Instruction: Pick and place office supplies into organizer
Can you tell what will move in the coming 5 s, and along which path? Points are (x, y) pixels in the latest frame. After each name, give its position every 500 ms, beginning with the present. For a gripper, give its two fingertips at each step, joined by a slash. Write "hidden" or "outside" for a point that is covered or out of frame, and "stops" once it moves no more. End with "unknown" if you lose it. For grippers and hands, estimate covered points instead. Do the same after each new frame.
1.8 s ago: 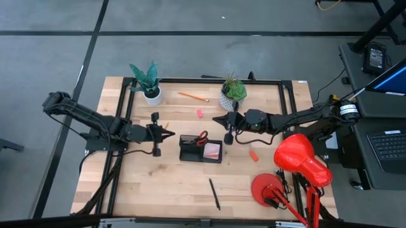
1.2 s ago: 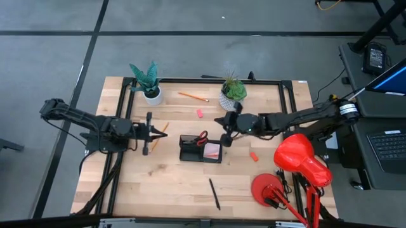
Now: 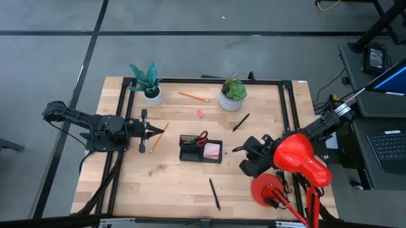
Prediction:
orange eraser: hidden hidden hidden hidden hidden hidden hidden (243, 156) (234, 155) (220, 154) (208, 156)
robot's right gripper: (247, 155)/(248, 154) (247, 158)/(252, 153) (251, 162)/(257, 157) (251, 162)/(257, 157) (252, 159)/(257, 156) (254, 158)/(256, 156) (249, 160)/(251, 158) (243, 159)/(244, 157) (236, 159)/(238, 157) (221, 157)/(222, 154) (210, 159)/(210, 156)

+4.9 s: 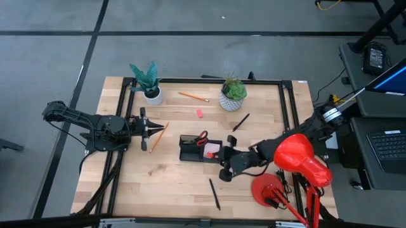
orange eraser: (211, 155) (199, 159) (192, 155) (192, 153) (189, 155) stops
robot's left gripper: (164, 127)/(165, 128) (164, 127)/(165, 128) (164, 126)/(165, 128) (164, 127)/(164, 128) (164, 126)/(165, 128) (164, 126)/(165, 128) (166, 134)/(166, 134) (168, 128)/(168, 128) (168, 126)/(168, 126) (155, 133)/(155, 133) (156, 136)/(156, 136)
robot's right gripper: (212, 158)/(212, 155) (200, 162)/(200, 159) (193, 158)/(193, 156) (193, 155)/(193, 153) (193, 155)/(193, 149) (198, 165)/(198, 161) (214, 152)/(214, 151) (225, 140)/(225, 139) (230, 132)/(230, 131) (232, 131)/(232, 131) (232, 129)/(232, 129)

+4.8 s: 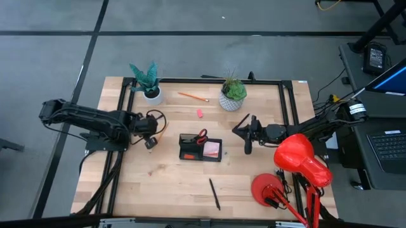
orange pencil: (159, 137) (159, 137) (159, 137) (159, 137) (159, 137) (159, 137) (160, 137) (160, 135) (161, 134) (163, 130) (170, 123)
robot's left gripper: (154, 133)/(154, 133) (157, 136)/(157, 137) (158, 135)/(160, 138) (158, 133)/(162, 137) (157, 132)/(160, 136) (158, 134)/(162, 137) (158, 134)/(162, 138) (160, 135)/(162, 137) (162, 135)/(162, 136) (165, 128)/(166, 129) (171, 122)/(172, 122)

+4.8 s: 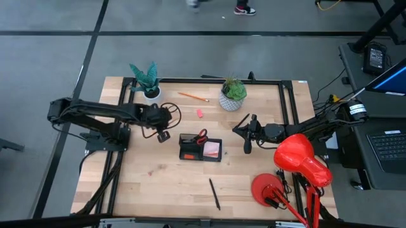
orange pencil: (166, 125) (176, 120) (185, 123) (189, 133) (195, 136) stops
robot's left gripper: (168, 124)/(168, 125) (179, 119)/(179, 120) (187, 122)/(187, 123) (192, 132)/(191, 133) (198, 134)/(197, 135) (194, 133)/(194, 134) (192, 137)/(192, 137) (193, 132)/(192, 137) (192, 127)/(191, 132) (183, 129)/(182, 134) (179, 118)/(180, 123)

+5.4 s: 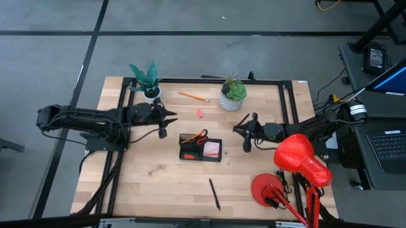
black pen: (241, 122) (241, 122) (241, 122) (241, 122) (241, 122) (241, 122) (241, 123) (242, 124) (243, 126) (227, 115) (211, 104)
robot's left gripper: (177, 114)/(178, 119) (175, 105)/(176, 109) (180, 97)/(181, 101) (182, 104)/(182, 107) (185, 112)/(185, 116) (184, 113)/(184, 117) (184, 111)/(184, 115) stops
robot's right gripper: (232, 129)/(233, 127) (231, 124)/(232, 123) (234, 124)/(235, 123) (240, 123)/(240, 120) (241, 126)/(240, 121) (238, 129)/(237, 124) (241, 130)/(240, 125) (241, 129)/(241, 127) (238, 129)/(238, 128) (230, 124)/(231, 124) (213, 107)/(213, 106)

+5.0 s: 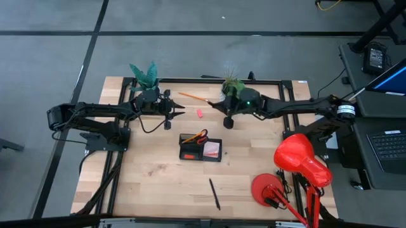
black pen: (211, 104) (207, 111) (200, 118) (194, 124) (189, 130) (187, 133) (188, 136) (191, 139) stops
robot's left gripper: (185, 108)/(185, 112) (186, 110)/(186, 114) (186, 108)/(186, 112) (185, 106)/(185, 110) (185, 106)/(185, 110) (185, 106)/(185, 110) (185, 106)/(185, 110) (185, 107)/(185, 111) (184, 109)/(184, 113) (181, 110)/(181, 114) (174, 122)/(174, 125)
robot's right gripper: (213, 107)/(213, 106) (207, 109)/(207, 108) (201, 116)/(201, 115) (187, 127)/(187, 127) (186, 135)/(186, 134) (186, 132)/(186, 131) (186, 134)/(185, 129) (186, 136)/(185, 130) (190, 133)/(189, 127) (193, 114)/(193, 113) (197, 107)/(197, 107)

